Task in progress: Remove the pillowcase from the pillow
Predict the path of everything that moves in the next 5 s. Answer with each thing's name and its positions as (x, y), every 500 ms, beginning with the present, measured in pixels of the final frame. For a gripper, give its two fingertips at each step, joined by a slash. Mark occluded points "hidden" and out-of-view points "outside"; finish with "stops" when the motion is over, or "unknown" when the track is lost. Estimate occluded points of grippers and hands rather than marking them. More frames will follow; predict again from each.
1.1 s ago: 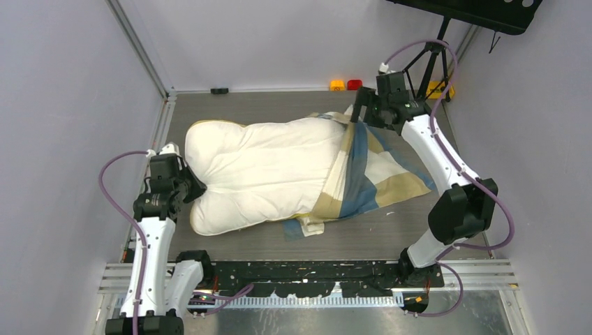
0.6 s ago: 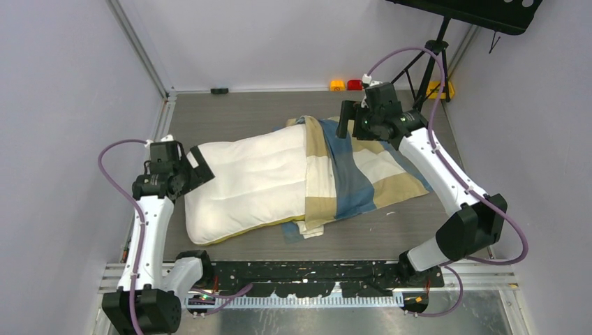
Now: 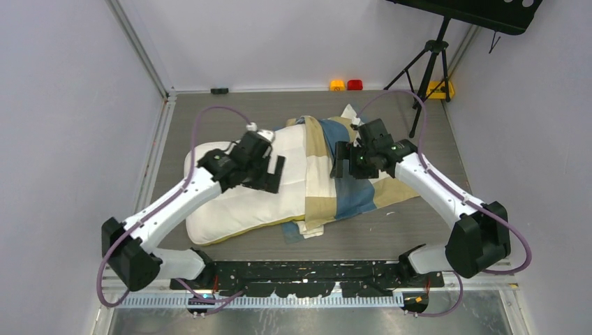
white pillow with yellow edge: (262, 182) (262, 182) (259, 181) (239, 174) (223, 178) (192, 188) (196, 180) (244, 152) (297, 129) (313, 129) (314, 131)
blue and tan checked pillowcase: (352, 173) (351, 173) (345, 170) (341, 170) (344, 175) (352, 180) (352, 179) (345, 178) (349, 171) stops
robot's left gripper: (249, 179)/(277, 186) (270, 192)/(293, 210) (273, 197)/(274, 198) (233, 191)/(234, 191) (216, 192)/(217, 191) (185, 196)/(186, 196) (211, 186)/(211, 185) (252, 103)/(253, 103) (244, 94)/(274, 90) (181, 162)/(206, 146) (193, 171)/(219, 162)
robot's right gripper: (331, 176)/(355, 177) (337, 189)/(343, 189) (355, 178)/(355, 178) (384, 172)/(384, 172) (410, 172)/(410, 172) (432, 175)/(432, 175) (392, 172)/(393, 172) (341, 105)/(341, 105) (340, 97)/(363, 102) (396, 133)/(423, 148) (398, 148)/(423, 161)

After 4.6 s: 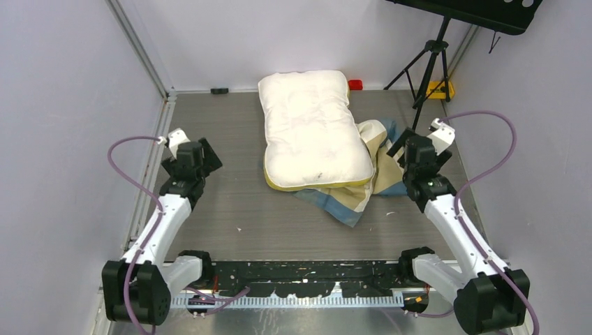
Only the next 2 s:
robot's left gripper: (187, 171)/(211, 157) (196, 170)/(221, 163) (200, 166)/(219, 163) (206, 166)/(231, 166) (206, 165)/(231, 165)
robot's right gripper: (398, 145)/(423, 160) (395, 158)/(420, 168) stops

